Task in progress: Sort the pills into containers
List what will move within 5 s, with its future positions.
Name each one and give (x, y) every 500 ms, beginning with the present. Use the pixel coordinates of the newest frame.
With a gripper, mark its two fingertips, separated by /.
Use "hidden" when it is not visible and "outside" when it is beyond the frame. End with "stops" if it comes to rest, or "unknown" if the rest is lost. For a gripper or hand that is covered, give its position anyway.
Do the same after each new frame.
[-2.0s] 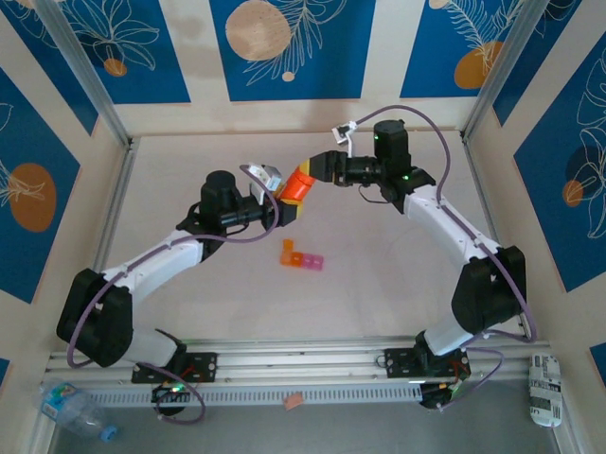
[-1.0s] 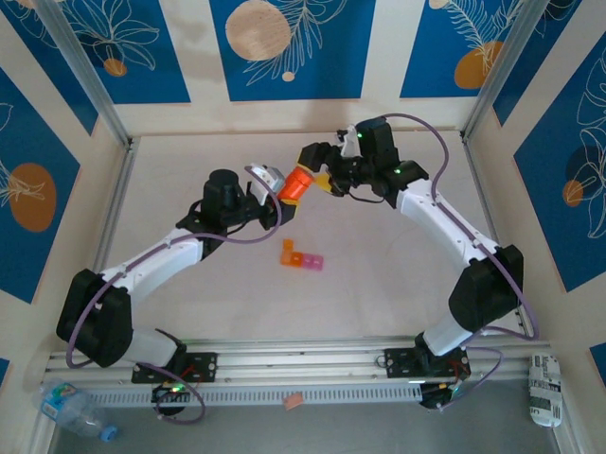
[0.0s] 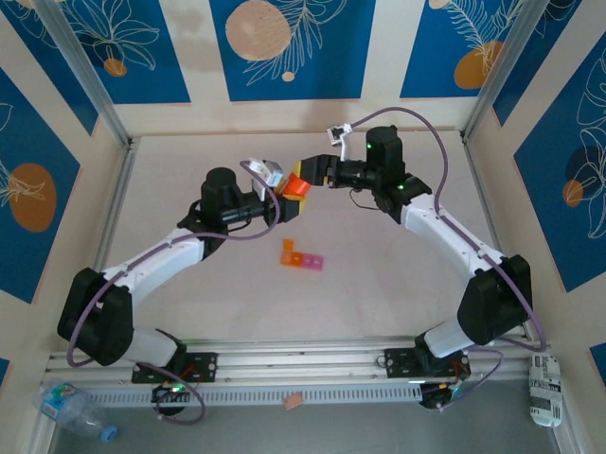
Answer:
robot's right gripper: (293, 169)/(305, 169) (314, 153)/(328, 166) (302, 157)/(318, 175) (290, 163)/(306, 178) (296, 167)/(305, 174) (298, 161)/(309, 166) (309, 151)/(326, 169) (294, 162)/(312, 179) (295, 170)/(307, 180) (301, 171)/(309, 176) (301, 155)/(315, 164)

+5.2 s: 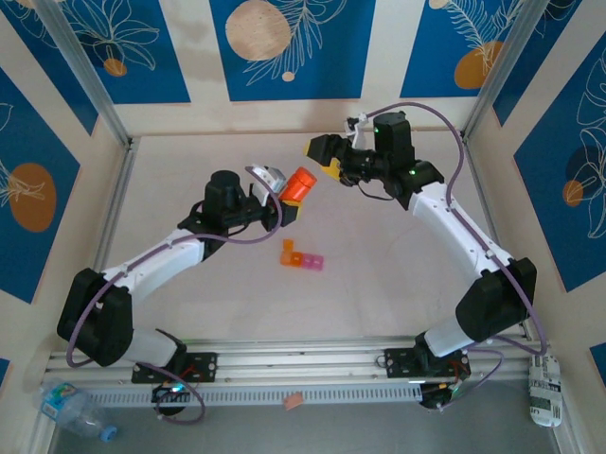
robot's right gripper: (305, 152)/(321, 166) (296, 168)/(315, 185) (296, 173)/(307, 182) (300, 172)/(309, 177) (308, 167)/(321, 174) (312, 163)/(327, 183) (298, 169)/(314, 187) (299, 175)/(308, 185) (303, 173)/(310, 178) (309, 167)/(319, 176) (311, 165)/(326, 185)

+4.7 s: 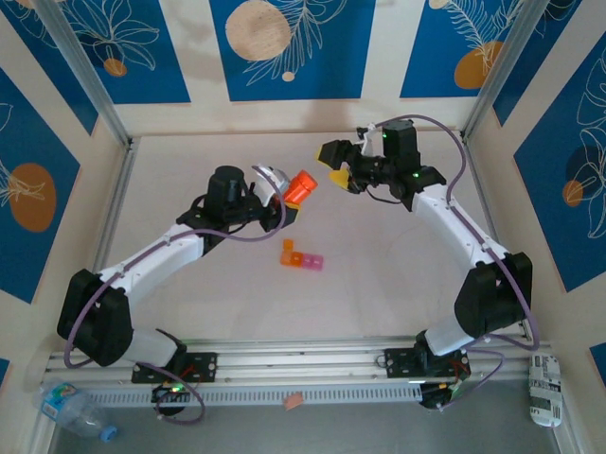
robot's right gripper: (314, 158)/(328, 175) (303, 171)/(319, 191) (305, 178)/(313, 188) (306, 173)/(312, 177) (319, 160)/(332, 175) (310, 165)/(323, 185) (306, 177)/(317, 192) (310, 177)/(318, 185) (318, 165)/(331, 176) (311, 162)/(326, 180) (303, 175)/(314, 188)

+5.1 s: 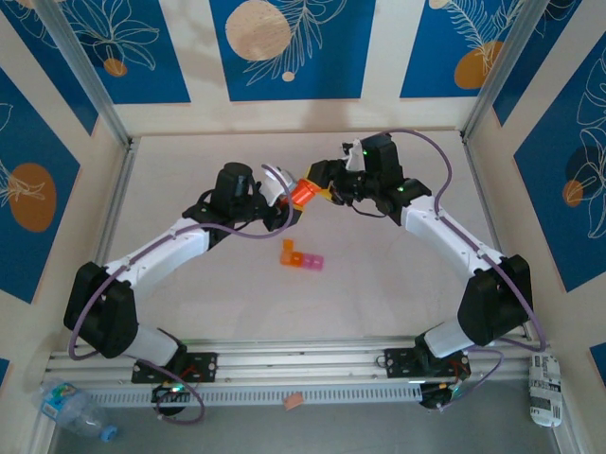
orange pill bottle: (300, 196) (301, 197) (299, 198) (292, 197) (285, 197) (277, 211) (270, 225) (269, 243) (270, 253) (272, 257) (274, 261)
orange bottle cap: (312, 184) (324, 173) (344, 173) (351, 206) (359, 239) stops
robot's left gripper: (294, 196)/(304, 210) (296, 196)/(305, 209) (296, 200)/(304, 213) (283, 199)/(294, 211) (279, 199)/(290, 210) (271, 202)/(283, 213) (262, 230)/(275, 238) (262, 252)/(275, 259) (263, 262)/(275, 269) (263, 266)/(276, 273) (263, 271)/(275, 278)
robot's right gripper: (304, 177)/(314, 187) (316, 168)/(322, 172) (340, 169)/(349, 173) (350, 221)/(363, 225) (349, 231)/(370, 238) (339, 225)/(359, 232) (323, 242)/(330, 243) (321, 245)/(327, 247) (315, 249)/(320, 250) stops

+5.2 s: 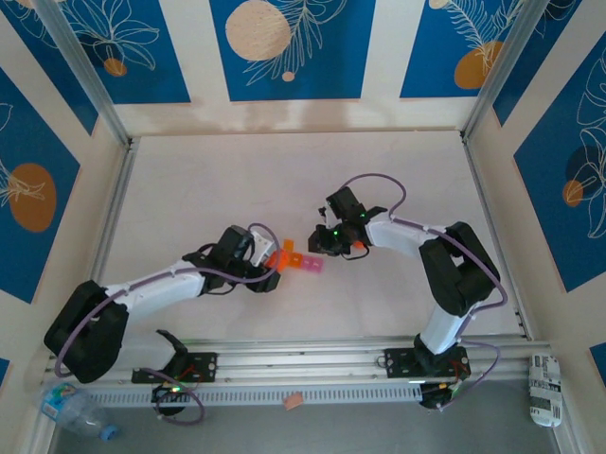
orange pill bottle: (275, 263) (276, 259) (276, 257) (275, 259) (274, 261) (272, 264) (272, 262) (272, 259) (271, 263) (273, 256) (275, 242)
robot's left gripper: (265, 272)/(278, 279) (266, 269)/(279, 276) (266, 268)/(279, 276) (265, 267)/(278, 275) (262, 268)/(275, 277) (262, 264)/(275, 273) (262, 264)/(275, 274) (262, 261)/(274, 271) (262, 264)/(274, 274) (261, 266)/(273, 276) (262, 258)/(275, 269)

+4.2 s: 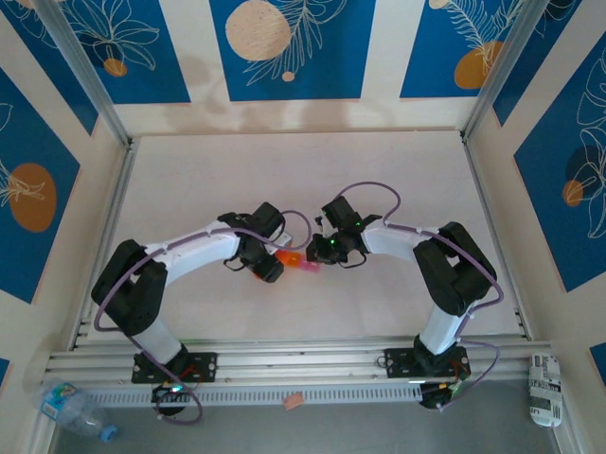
orange pill bottle: (271, 265) (274, 251) (277, 236) (282, 216) (292, 189) (302, 187) (305, 187) (304, 188) (304, 193) (308, 198) (312, 203)
orange bottle cap: hidden hidden hidden (360, 239) (360, 239) (360, 239) (358, 239) (356, 237) (352, 224) (352, 205) (351, 186)
robot's left gripper: (261, 265)/(274, 275) (261, 263)/(274, 274) (264, 250)/(277, 261) (273, 217)/(287, 228) (286, 187)/(300, 199) (297, 183)/(310, 196) (301, 182)/(313, 196) (299, 183)/(312, 197) (300, 188)/(312, 202) (303, 197)/(314, 210) (307, 200)/(316, 215)
robot's right gripper: (308, 259)/(312, 260) (308, 259)/(312, 260) (307, 258)/(312, 258) (309, 228)/(323, 230) (345, 222)/(370, 228) (347, 232)/(375, 235) (347, 238)/(367, 239) (351, 239)/(362, 239) (346, 223)/(359, 225) (351, 191)/(363, 195) (347, 179)/(357, 184)

